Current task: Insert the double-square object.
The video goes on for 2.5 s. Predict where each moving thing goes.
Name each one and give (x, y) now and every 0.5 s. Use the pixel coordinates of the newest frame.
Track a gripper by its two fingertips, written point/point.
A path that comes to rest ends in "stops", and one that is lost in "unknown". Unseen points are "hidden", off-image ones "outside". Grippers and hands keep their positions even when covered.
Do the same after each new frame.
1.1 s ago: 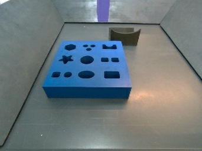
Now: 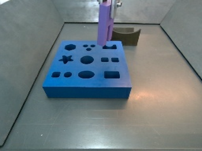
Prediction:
purple double-square peg: (106, 23) (106, 24) (107, 27) (110, 35) (113, 43) (111, 57)
robot gripper: (113, 18)/(102, 16) (113, 20)/(103, 18) (110, 23)/(105, 20) (113, 32)/(109, 27) (115, 41)/(114, 35) (112, 55)/(112, 49)

